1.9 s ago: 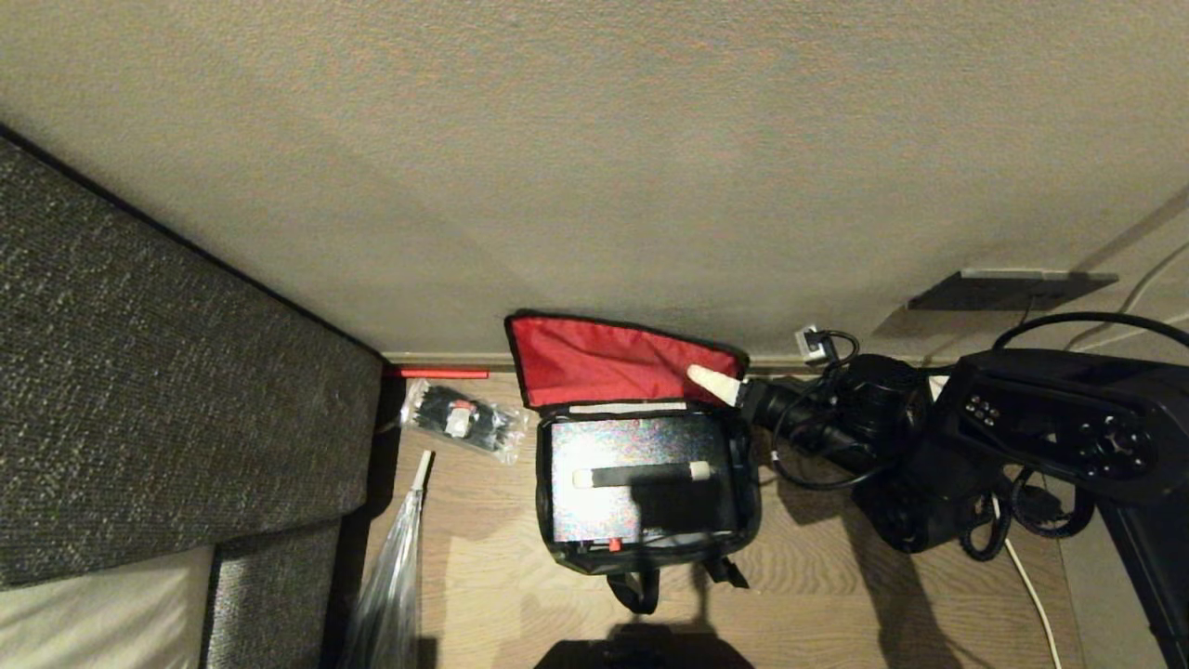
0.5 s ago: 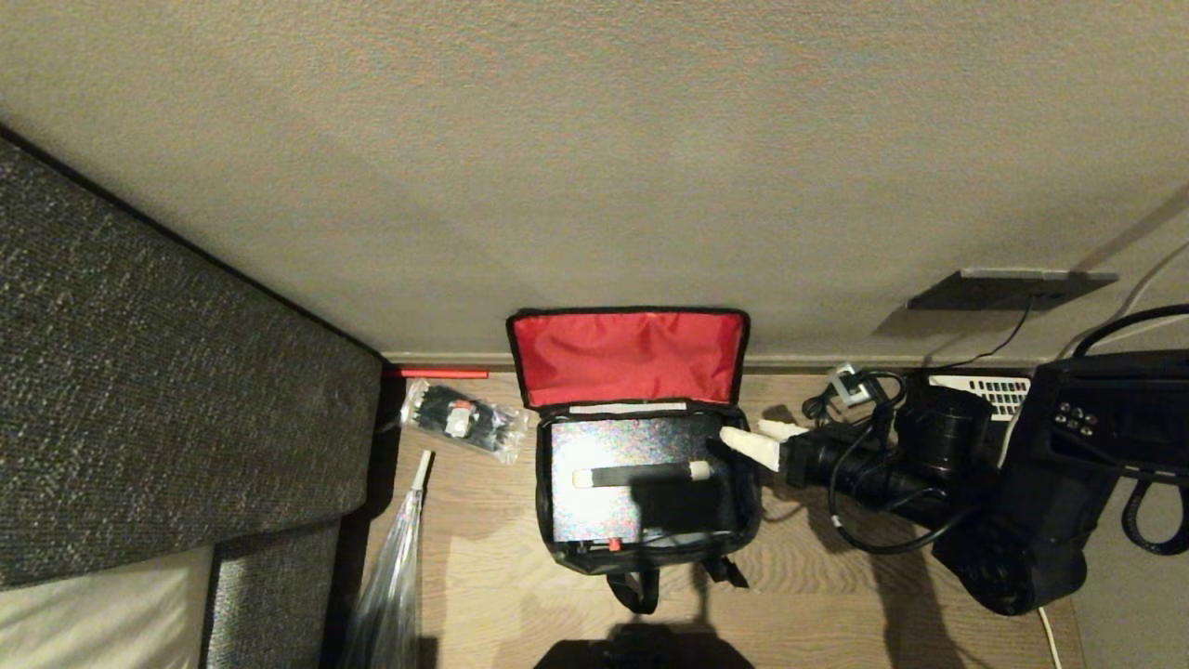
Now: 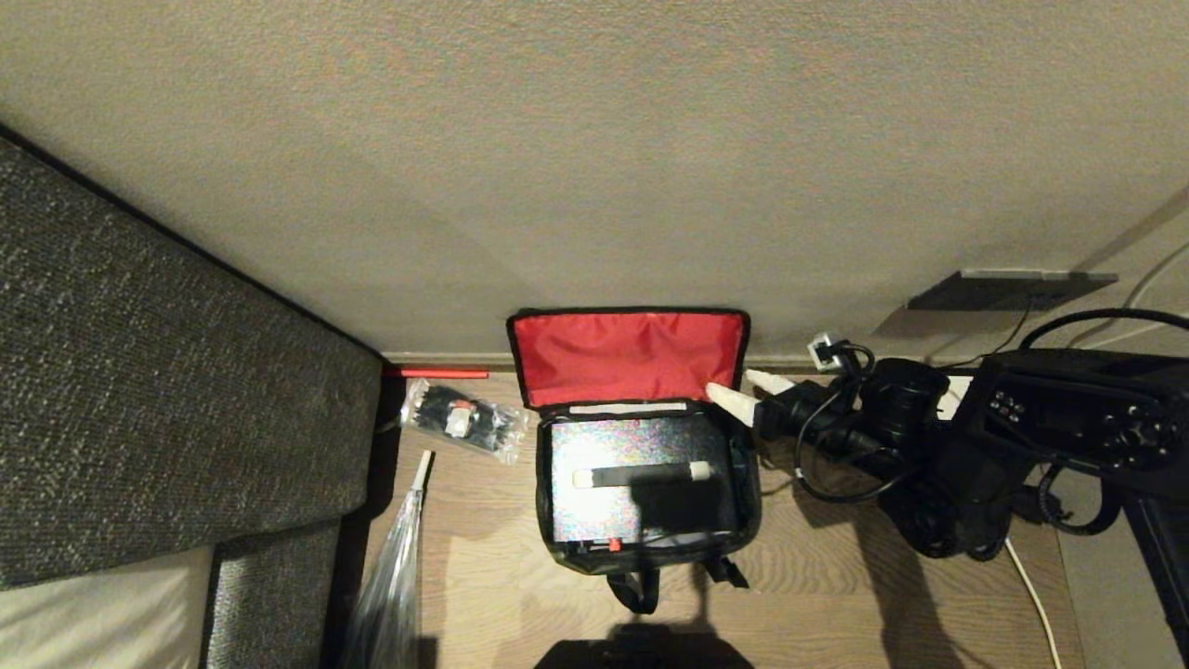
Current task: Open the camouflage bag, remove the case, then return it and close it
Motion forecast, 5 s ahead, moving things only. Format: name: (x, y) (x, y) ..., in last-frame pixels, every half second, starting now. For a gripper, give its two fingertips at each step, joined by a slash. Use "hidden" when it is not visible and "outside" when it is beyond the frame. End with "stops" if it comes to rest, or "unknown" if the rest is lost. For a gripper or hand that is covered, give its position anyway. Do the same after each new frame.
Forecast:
camouflage bag: (637, 442) (637, 442) (637, 442) (638, 442) (640, 443) (640, 454) (638, 472) (636, 480) stops
robot's right gripper: (705, 401)/(744, 383) (697, 388)/(737, 366) (696, 384)/(737, 363) (707, 363)/(729, 352) (722, 371)/(723, 370) (723, 402)/(725, 401) (719, 436)/(726, 428) (711, 502)/(733, 469) (741, 570)/(767, 518) (782, 526)/(803, 493) (862, 483)/(863, 482)

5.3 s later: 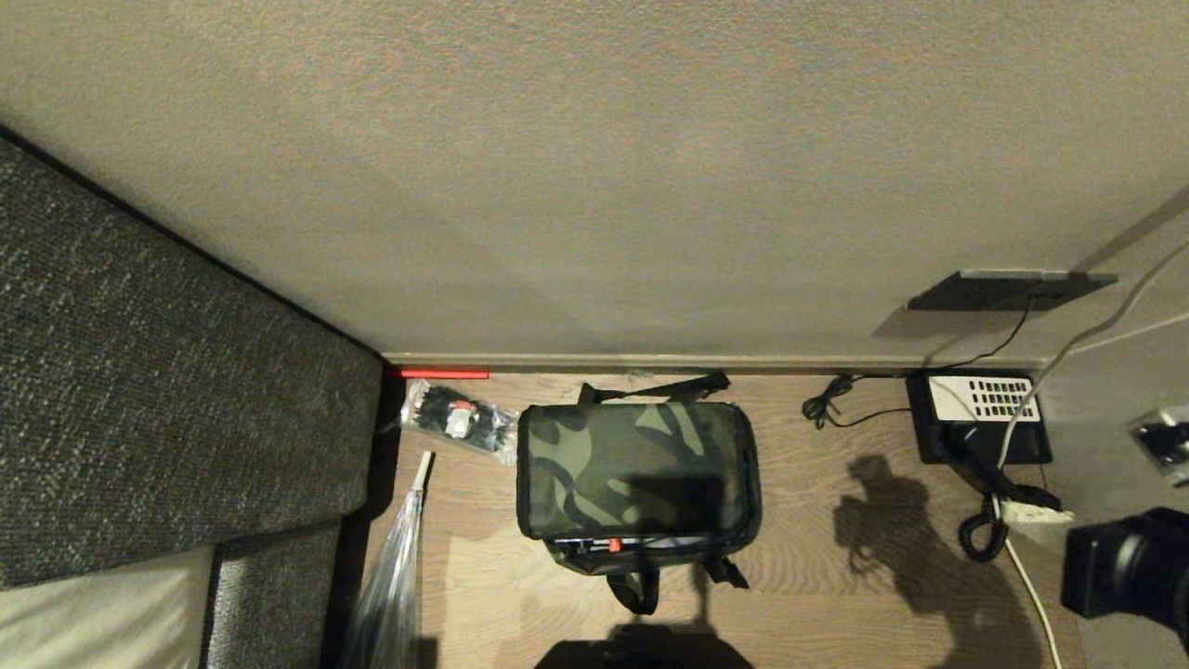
camouflage bag: (639, 485) (639, 485) (639, 485) (639, 488) (639, 492) (639, 500) (637, 520) (637, 542) (637, 566) (637, 589) (637, 613)
robot's right gripper: (995, 517)/(997, 516) outside outside outside stops

